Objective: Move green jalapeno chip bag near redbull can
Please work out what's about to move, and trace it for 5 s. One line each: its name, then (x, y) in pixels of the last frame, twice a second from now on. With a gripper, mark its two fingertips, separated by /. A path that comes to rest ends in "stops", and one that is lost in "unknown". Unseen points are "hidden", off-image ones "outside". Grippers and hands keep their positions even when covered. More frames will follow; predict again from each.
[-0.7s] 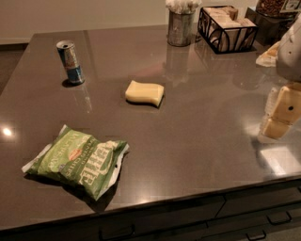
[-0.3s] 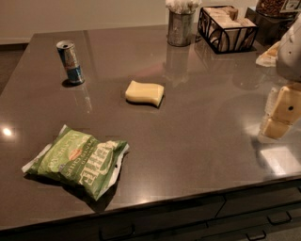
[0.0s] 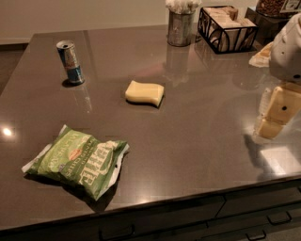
green jalapeno chip bag: (77, 161) (77, 161) (77, 161) (77, 161) (77, 161) (76, 160) (72, 156) (71, 135) (70, 114) (69, 99) (70, 95)
robot gripper: (260, 141)/(251, 63) (217, 148)/(204, 71) (174, 161)/(159, 84) (140, 176)/(129, 98) (117, 185)/(108, 112) (103, 186)/(97, 127) (95, 177)/(94, 148) (91, 150)/(90, 129) (87, 123)/(87, 109) (83, 103)/(85, 95) (81, 99)/(84, 92)

